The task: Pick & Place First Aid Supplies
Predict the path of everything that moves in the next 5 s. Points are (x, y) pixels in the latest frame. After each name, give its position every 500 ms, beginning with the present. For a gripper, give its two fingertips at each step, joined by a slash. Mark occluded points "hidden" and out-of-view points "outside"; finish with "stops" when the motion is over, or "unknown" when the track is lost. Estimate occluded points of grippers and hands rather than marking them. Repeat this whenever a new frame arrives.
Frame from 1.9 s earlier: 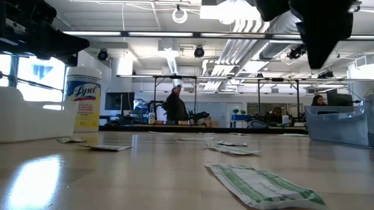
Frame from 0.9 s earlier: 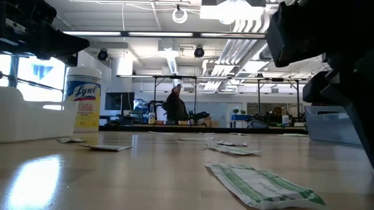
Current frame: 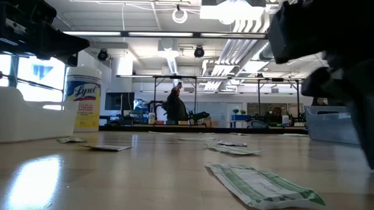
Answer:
blue and white packet: hidden (373, 161) (362, 147) (351, 132) (334, 96) (330, 44) (358, 101) (350, 113) hidden hidden hidden
robot's right gripper: (373, 165)/(371, 165) outside/(371, 148) outside (357, 174)/(354, 173) (304, 92)/(304, 92) (323, 47)/(323, 47) (360, 96)/(360, 96) (354, 110)/(354, 110) (358, 119)/(358, 119) (356, 120)/(358, 120) (348, 115)/(352, 114)

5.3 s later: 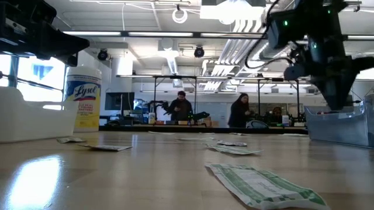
green and white bandage packet: (233, 150) (233, 150) (233, 150) (233, 150) (233, 150) (233, 150) (231, 149) (219, 145) (208, 141) (193, 125) (164, 66)
robot's left gripper: (86, 47)/(86, 47) (86, 47)/(86, 47) (86, 47)/(86, 47) (86, 46)/(86, 46) (86, 47)/(86, 47) (86, 46)/(86, 46) (86, 46)/(86, 46) (86, 46)/(86, 46) (87, 37)/(86, 37) (89, 41)/(89, 41) (87, 27)/(87, 27)
robot's right gripper: (338, 109)/(341, 108) (241, 62)/(242, 63) (234, 115)/(233, 116) (255, 146)/(252, 145) (241, 140)/(239, 139) (226, 138)/(223, 138) (207, 133)/(203, 131) (205, 152)/(202, 150) (201, 150)/(200, 149) (185, 133)/(185, 133) (154, 53)/(154, 53)

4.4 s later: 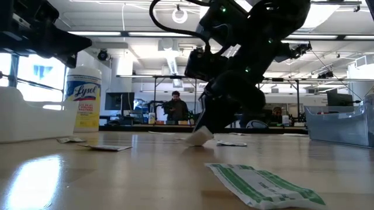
green and white bandage packet: (199, 137) (170, 78) (141, 18) (145, 28) (147, 40) (146, 49) (146, 57) (120, 68) (87, 81) (54, 93) (50, 102)
robot's left gripper: (89, 41)/(89, 41) (85, 27)/(85, 27) (103, 39)/(96, 30) (128, 38)/(122, 19) (152, 53)/(150, 35) (154, 49)/(154, 48) (152, 54)/(152, 54) (140, 46)/(140, 46) (85, 65)/(85, 65) (62, 91)/(62, 91) (52, 107)/(52, 107)
robot's right gripper: (191, 143)/(191, 143) (161, 67)/(161, 67) (144, 22)/(144, 22) (149, 34)/(149, 34) (149, 36)/(149, 36) (149, 36)/(149, 36) (151, 32)/(154, 32) (151, 14)/(157, 19) (152, 15)/(157, 21) (151, 13)/(157, 20) (151, 9)/(156, 16)

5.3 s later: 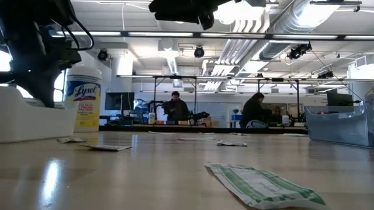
green and white bandage packet: (71, 140) (71, 140) (71, 140) (71, 140) (71, 140) (71, 140) (71, 140) (70, 140) (68, 139) (55, 99) (37, 72)
robot's left gripper: (52, 105)/(52, 105) (63, 110)/(63, 110) (54, 113)/(59, 112) (65, 91)/(70, 90) (82, 82)/(81, 79) (87, 125)/(87, 125) (75, 135)/(77, 137) (70, 140)/(71, 142) (70, 142)/(70, 142) (68, 92)/(68, 92) (15, 65)/(15, 65)
robot's right gripper: (151, 9)/(156, 16) (149, 5)/(154, 14) (148, 3)/(154, 12) (149, 4)/(154, 12) outside/(169, 2) outside/(177, 4) outside/(177, 4) outside/(177, 4) outside/(177, 4) outside/(177, 4) (168, 3)/(173, 9)

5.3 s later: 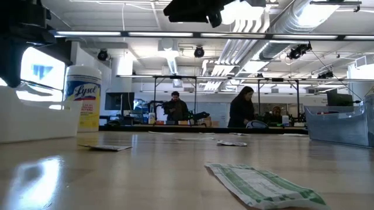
green and white bandage packet: (30, 90) (40, 93) (49, 97) hidden hidden hidden hidden hidden hidden hidden hidden
white plastic bin: (37, 115) (37, 115) (37, 115) (37, 115) (38, 115) (39, 115) (39, 115) (39, 115) (39, 115) (42, 115) (46, 116)
robot's left gripper: (20, 85)/(20, 85) (41, 98)/(41, 98) (56, 87)/(56, 87) (42, 103)/(42, 103) (42, 109)/(42, 109) (46, 114)/(38, 114) (64, 95)/(57, 95) (50, 105)/(42, 105) (46, 113)/(37, 113) (61, 105)/(53, 105) (96, 64)/(91, 63)
robot's right gripper: (165, 12)/(169, 18) (164, 16)/(168, 22) (165, 19)/(169, 24) (169, 28)/(172, 32) (169, 28)/(172, 32) (169, 28)/(172, 32) (169, 30)/(173, 34) (170, 30)/(173, 34) (170, 33)/(174, 38) (174, 64)/(176, 67) (173, 124)/(178, 123)

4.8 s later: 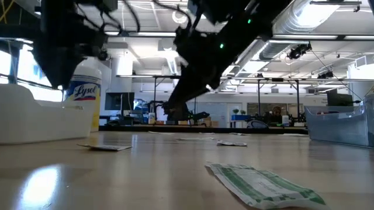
flat white bandage packet: (195, 139) (195, 139) (192, 139) (190, 138) (189, 138) (189, 138) (185, 138) (180, 138) (178, 138) (178, 138) (174, 138)
robot's left gripper: (67, 86)/(61, 87) (106, 52)/(102, 51) (117, 62)/(114, 61) (118, 63)/(115, 62) (122, 66)/(119, 66) stops
robot's right gripper: (169, 103)/(174, 104) (174, 137)/(178, 135) (178, 147)/(182, 146) (172, 143)/(174, 141) (164, 133)/(170, 132) (163, 129)/(169, 129) (168, 143)/(172, 142) (165, 140)/(165, 140) (156, 117)/(156, 117) (174, 126)/(176, 125) (176, 147)/(177, 145)

